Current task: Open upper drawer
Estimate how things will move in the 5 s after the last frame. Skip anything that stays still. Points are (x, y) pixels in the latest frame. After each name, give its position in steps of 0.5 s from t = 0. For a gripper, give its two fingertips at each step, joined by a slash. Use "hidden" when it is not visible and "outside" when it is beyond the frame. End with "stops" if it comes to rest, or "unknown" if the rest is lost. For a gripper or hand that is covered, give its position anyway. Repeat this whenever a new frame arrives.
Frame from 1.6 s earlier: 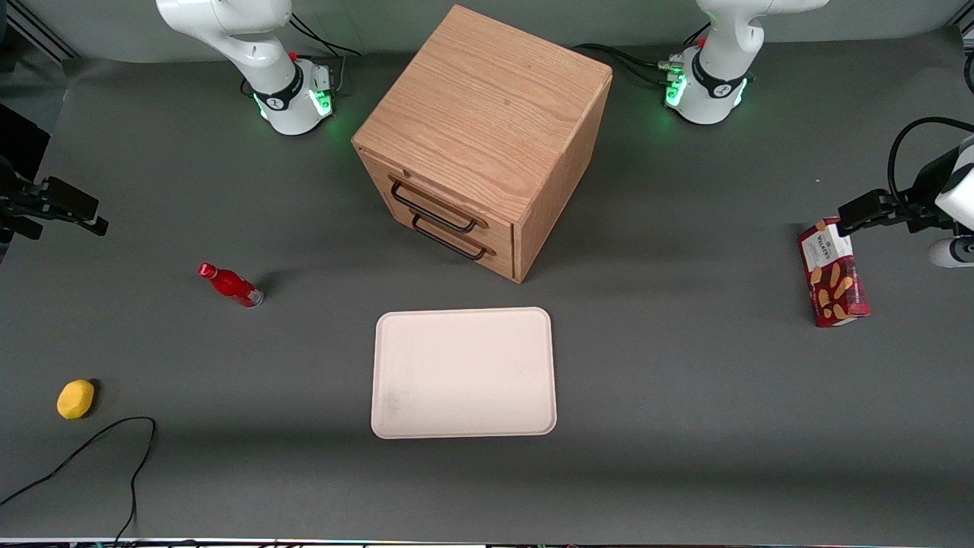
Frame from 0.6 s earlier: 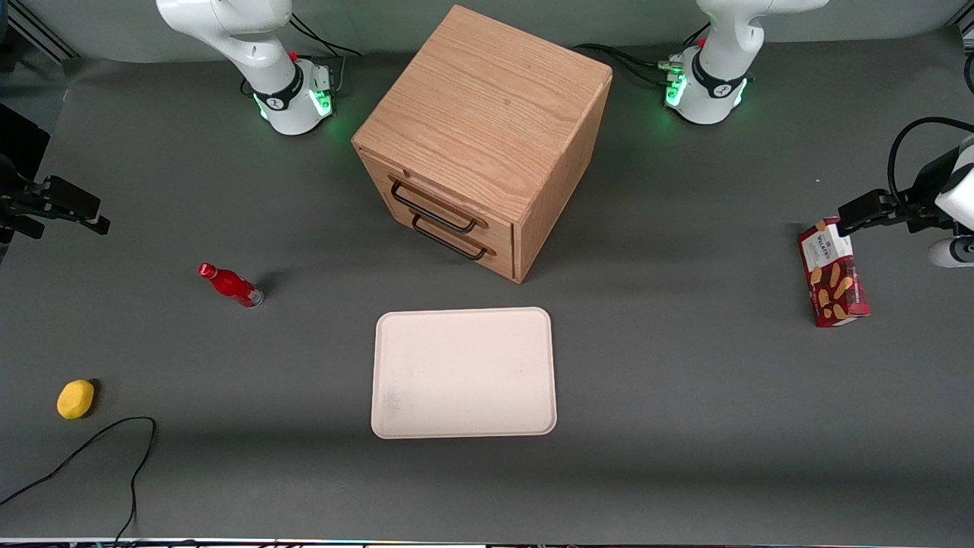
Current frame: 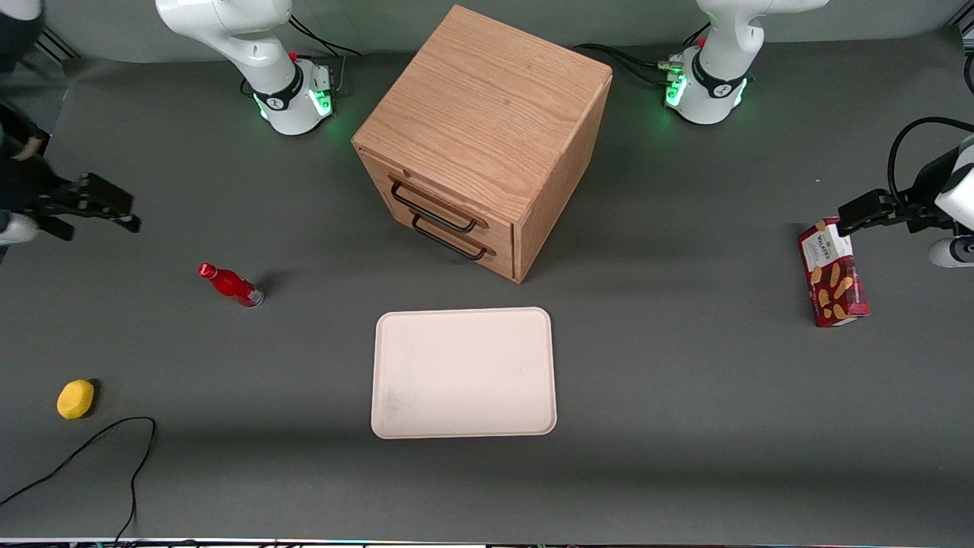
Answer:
gripper: (74, 235)/(135, 228) (181, 241)/(240, 222) (277, 244)/(332, 216) (336, 231)/(385, 195) (366, 218)/(408, 177) (370, 230)/(403, 186) (370, 228)/(402, 182) (370, 228)/(401, 181) (381, 226)/(410, 180) (389, 235)/(417, 191) (396, 241)/(422, 199)

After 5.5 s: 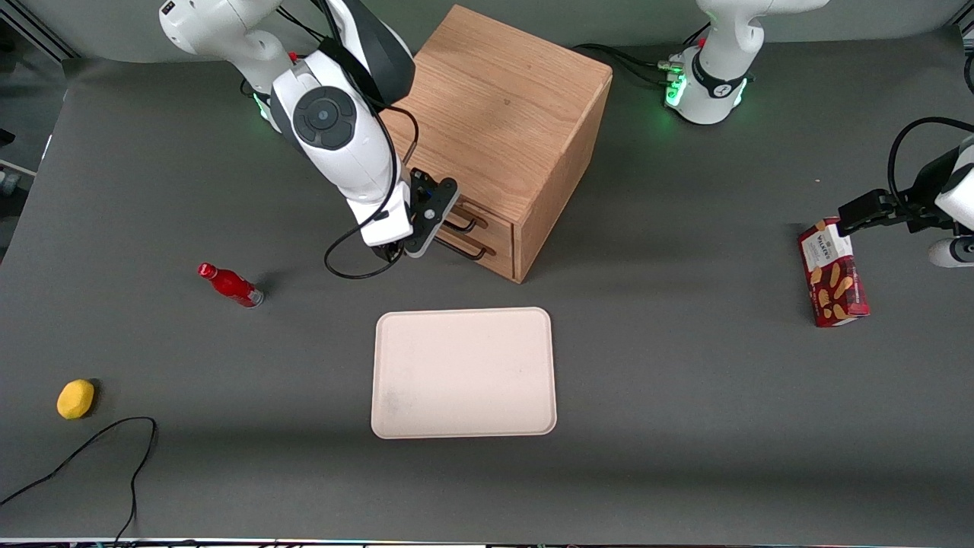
wooden upper drawer: (472, 155) (471, 158) (468, 160) (466, 165) (460, 175) (452, 186) (444, 196) (442, 200) (439, 205) (435, 211) (429, 220)
gripper: (403, 251)/(429, 210) (403, 258)/(428, 218) (403, 263)/(428, 223) (399, 270)/(425, 231) (391, 282)/(419, 242) (380, 294)/(409, 255) (369, 306)/(399, 266) (365, 312)/(394, 271) (362, 316)/(389, 274) (357, 321)/(385, 279) (341, 333)/(370, 291)

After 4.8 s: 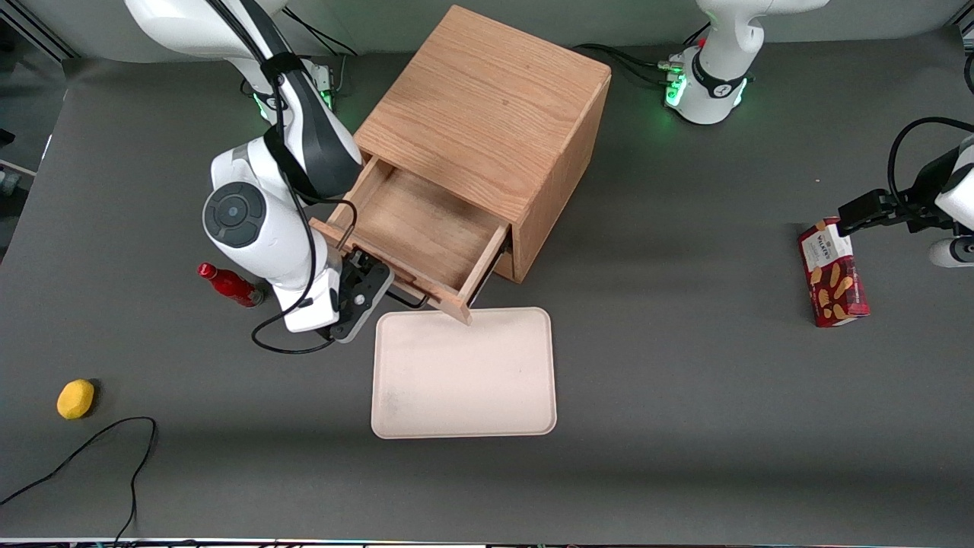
wooden upper drawer: (431, 216) (426, 224) (421, 231) (415, 241) (412, 246) stops
gripper: (347, 327)/(376, 285) (340, 337)/(369, 295) (338, 346)/(368, 304) (326, 354)/(357, 312) (318, 363)/(349, 321) (316, 367)/(348, 324) (311, 359)/(343, 315) (284, 343)/(322, 297) (235, 298)/(286, 254) (170, 255)/(234, 219) (83, 228)/(151, 203)

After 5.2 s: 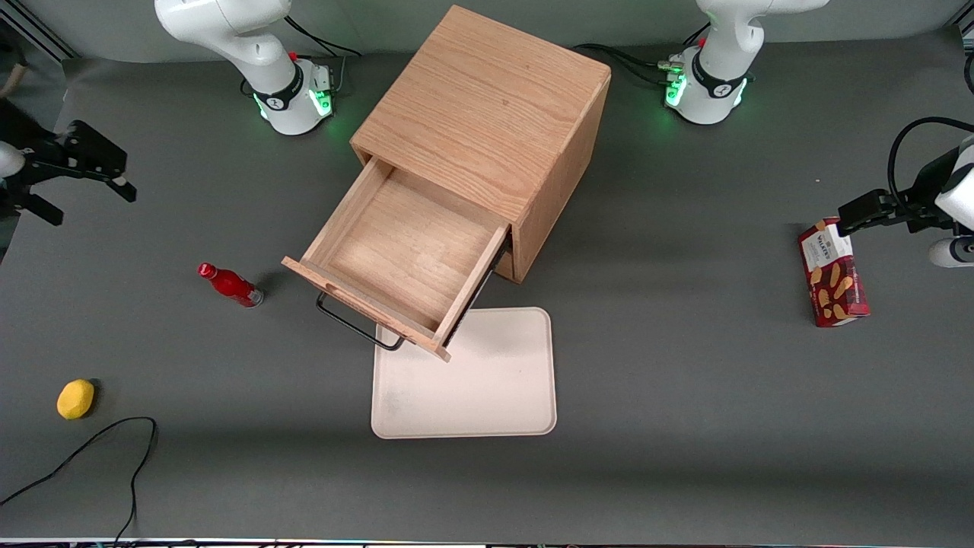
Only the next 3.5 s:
gripper: (66, 221)/(134, 199) (42, 217)/(105, 203) (45, 227)/(107, 220) (43, 231)/(106, 226) (49, 237)/(111, 232) (49, 240)/(112, 235) (58, 231)/(119, 226) (61, 227)/(121, 224)

